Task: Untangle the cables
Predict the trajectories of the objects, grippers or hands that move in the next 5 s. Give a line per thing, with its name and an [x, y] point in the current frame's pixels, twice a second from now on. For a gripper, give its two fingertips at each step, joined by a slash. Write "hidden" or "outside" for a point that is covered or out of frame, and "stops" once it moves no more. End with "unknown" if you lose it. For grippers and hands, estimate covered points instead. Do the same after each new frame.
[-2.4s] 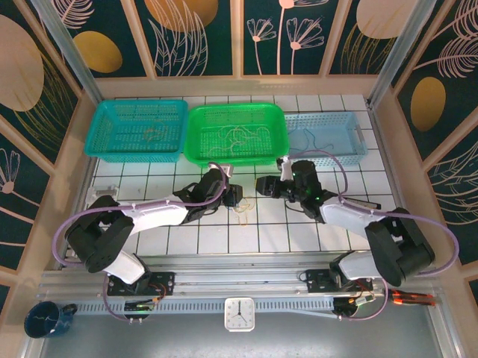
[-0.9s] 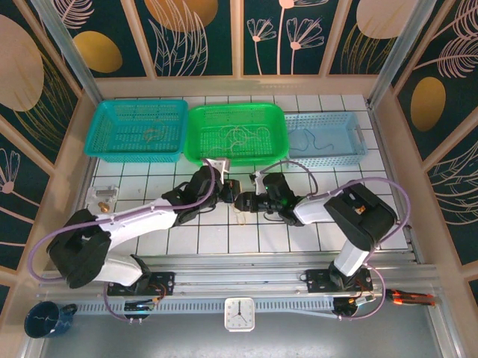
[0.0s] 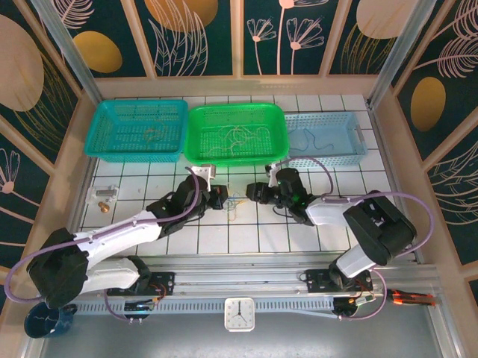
yellow cable: [235, 201] [232, 203] [229, 206] [229, 207] [229, 208] [230, 205] [232, 198] [235, 191] [235, 186] stops
blue cable: [230, 204] [226, 208] [221, 212] [221, 212] [220, 212] [221, 212] [224, 210] [227, 207] stops
white cable: [230, 202] [226, 206] [222, 210] [221, 211] [221, 211] [221, 210] [223, 207] [225, 205] stops
robot's left gripper: [226, 188]/[226, 188] [219, 198]/[219, 198] [217, 198]/[222, 198] [207, 197]/[230, 196] [205, 189]/[229, 188] [202, 179]/[228, 180] [201, 176]/[227, 177] [203, 180]/[227, 182] [217, 182]/[236, 190] [230, 183]/[243, 191] [237, 183]/[242, 187]
robot's right gripper: [246, 189]/[254, 190] [246, 190]/[253, 191] [239, 201]/[248, 200] [239, 209]/[249, 206] [238, 209]/[247, 206] [239, 208]/[243, 206] [238, 196]/[238, 196] [242, 178]/[242, 178] [239, 174]/[239, 174] [235, 173]/[236, 173] [231, 176]/[231, 176]

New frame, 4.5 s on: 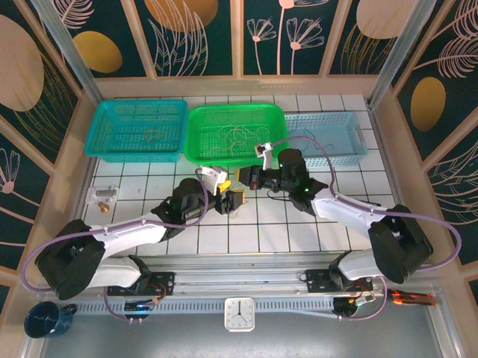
yellow cable: [234, 186] [233, 187] [235, 187] [238, 186] [238, 192] [239, 194] [239, 193] [238, 192] [238, 192] [239, 181] [238, 162]
robot's left gripper: [230, 182]/[243, 191] [237, 183]/[242, 187] [240, 183]/[240, 183] [235, 179]/[235, 179] [234, 173]/[246, 179] [232, 179]/[246, 185] [227, 178]/[240, 183] [236, 178]/[241, 180] [239, 177]/[239, 177] [243, 157]/[243, 157] [233, 152]/[233, 152]
robot's right gripper: [235, 174]/[235, 174] [231, 176]/[231, 176] [230, 174]/[230, 174] [237, 163]/[243, 161] [253, 170]/[261, 171] [261, 173]/[270, 176] [263, 175]/[272, 177] [263, 174]/[273, 177] [263, 174]/[273, 177] [253, 178]/[263, 177] [244, 182]/[253, 181]

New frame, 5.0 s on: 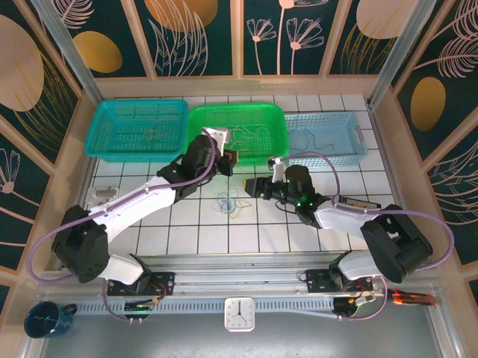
yellow cable: [238, 162] [175, 145] [159, 140] [155, 138] stops
yellow cable: [240, 207] [240, 207] [240, 207] [240, 207] [240, 207] [239, 207] [236, 207] [238, 206] [247, 198] [251, 182] [249, 171]
robot's left gripper: [234, 153]/[234, 153] [166, 124]/[166, 124] [141, 122]/[146, 119] [140, 118]/[154, 110] [180, 153]/[197, 148] [189, 164]/[208, 158] [190, 164]/[209, 158] [190, 164]/[210, 158] [191, 165]/[211, 159] [202, 166]/[220, 161] [226, 167]/[239, 165]
robot's right gripper: [244, 182]/[253, 181] [247, 179]/[258, 179] [250, 183]/[261, 183] [252, 184]/[263, 184] [246, 202]/[257, 202] [244, 212]/[255, 214] [237, 205]/[247, 206] [239, 203]/[247, 204] [249, 197]/[250, 197] [258, 176]/[258, 176] [255, 167]/[255, 167]

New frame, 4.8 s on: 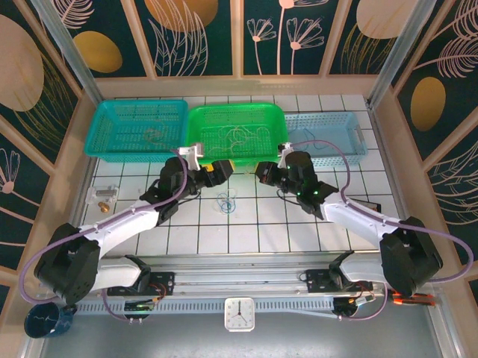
robot's left gripper: [216, 166]/[232, 163] [234, 172]/[244, 170] [239, 166]/[241, 165] [238, 166]/[242, 165] [239, 166]/[242, 165] [241, 166]/[241, 166] [237, 170]/[243, 168] [240, 170]/[241, 170] [240, 167]/[240, 167] [239, 159]/[239, 159] [239, 158]/[239, 158]
robot's right gripper: [257, 167]/[257, 167] [253, 167]/[253, 167] [251, 167]/[251, 167] [251, 167]/[251, 167] [251, 167]/[251, 167] [251, 167]/[251, 167] [252, 166]/[252, 166] [252, 166]/[252, 166] [250, 165]/[255, 166] [250, 168]/[260, 168] [248, 171]/[255, 170]

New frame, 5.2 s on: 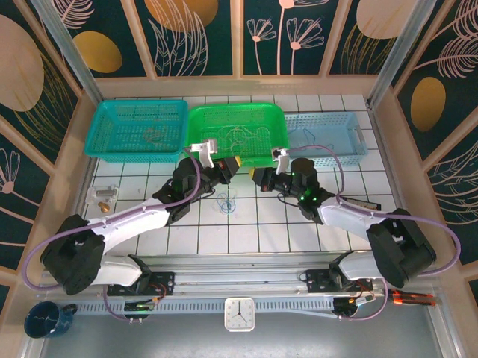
yellow cable: [246, 164] [232, 154] [158, 117] [149, 128] [152, 132] stops
blue cable: [226, 204] [226, 204] [226, 204] [226, 204] [226, 204] [226, 204] [226, 204] [226, 204] [226, 201] [226, 198] [228, 194]
robot's left gripper: [238, 158]/[238, 158] [204, 134]/[204, 134] [157, 89]/[157, 89] [134, 97]/[134, 97] [135, 116]/[141, 114] [132, 114]/[154, 104] [184, 143]/[204, 140] [212, 185]/[226, 186] [218, 193]/[223, 193] [222, 186]/[222, 186] [226, 178]/[226, 178]
robot's right gripper: [251, 171]/[251, 171] [261, 174]/[262, 174] [255, 176]/[263, 176] [254, 177]/[262, 178] [256, 178]/[265, 179] [253, 182]/[262, 182] [246, 181]/[256, 181] [255, 173]/[265, 175] [247, 184]/[255, 186] [235, 183]/[242, 185] [229, 185]/[237, 187]

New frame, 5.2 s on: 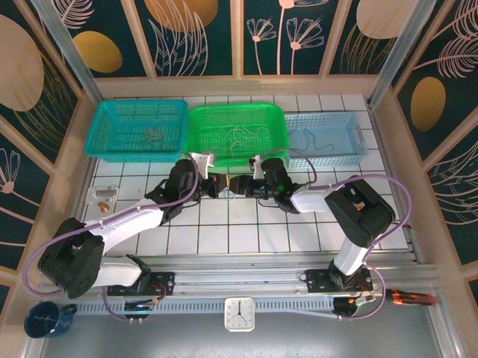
blue cable: [229, 192] [234, 192] [239, 192] [241, 194] [238, 199] [235, 204] [235, 204] [236, 203] stops
white cable: [226, 192] [230, 192] [234, 192] [237, 194] [237, 201] [238, 207] [238, 207] [238, 205] stops
robot's left gripper: [227, 177]/[227, 177] [230, 177]/[230, 177] [227, 170]/[227, 170] [210, 130]/[210, 130] [210, 129]/[210, 129] [210, 183]/[221, 180] [220, 204]/[226, 194] [226, 212]/[232, 199] [226, 210]/[231, 199] [223, 201]/[226, 194] [226, 187]/[226, 187]
robot's right gripper: [228, 185]/[236, 187] [231, 181]/[235, 182] [237, 185]/[238, 185] [247, 197]/[247, 197] [247, 197]/[247, 197] [247, 195]/[247, 195] [246, 193]/[247, 193] [246, 192]/[246, 192] [245, 188]/[245, 188] [246, 189]/[246, 189] [245, 191]/[247, 192]

